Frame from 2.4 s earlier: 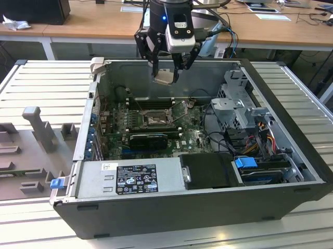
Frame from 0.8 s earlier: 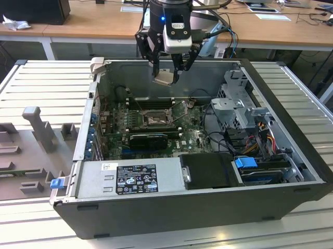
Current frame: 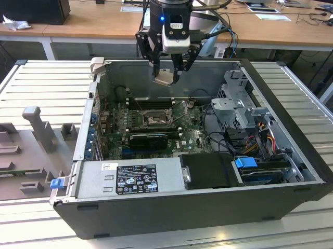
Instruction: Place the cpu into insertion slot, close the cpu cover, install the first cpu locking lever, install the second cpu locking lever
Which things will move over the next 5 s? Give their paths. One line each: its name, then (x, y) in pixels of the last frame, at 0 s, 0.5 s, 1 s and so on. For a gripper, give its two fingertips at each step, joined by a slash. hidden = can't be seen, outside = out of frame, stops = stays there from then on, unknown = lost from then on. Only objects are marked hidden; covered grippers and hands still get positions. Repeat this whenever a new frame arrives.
square silver CPU: (164, 78) (164, 78) (164, 78) (164, 78) (165, 79) (165, 79) (165, 80) (165, 81) (166, 83) (166, 85) (166, 87)
gripper: (174, 82)/(158, 76) (174, 82)/(158, 76) (174, 82)/(158, 76) (174, 83)/(159, 77) (174, 83)/(159, 77) (175, 84)/(159, 77) (175, 84)/(160, 77) (175, 86)/(161, 78) (174, 88)/(162, 79) (174, 92)/(162, 83) (174, 93)/(163, 84)

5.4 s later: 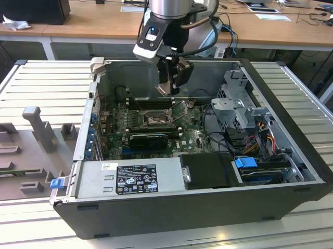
square silver CPU: (166, 88) (166, 89) (167, 89) (167, 90) (167, 91) (168, 92) (169, 94) (169, 95) (169, 98) (166, 103) (163, 106)
gripper: (173, 94)/(164, 84) (173, 95)/(165, 85) (173, 96)/(166, 85) (172, 96)/(167, 86) (172, 97)/(167, 86) (172, 97)/(168, 86) (171, 99)/(169, 87) (170, 101)/(169, 89) (169, 106)/(169, 94) (169, 110)/(167, 98) (164, 114)/(163, 102)

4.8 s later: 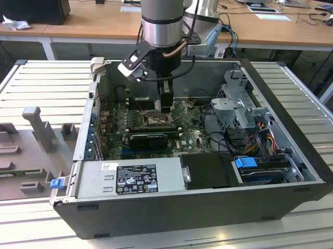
square silver CPU: (164, 106) (162, 108) (161, 110) (159, 112) (159, 113) stops
gripper: (166, 112)/(164, 101) (163, 115)/(161, 104) (161, 116)/(160, 105) (160, 118)/(158, 107) (159, 120)/(157, 109) stops

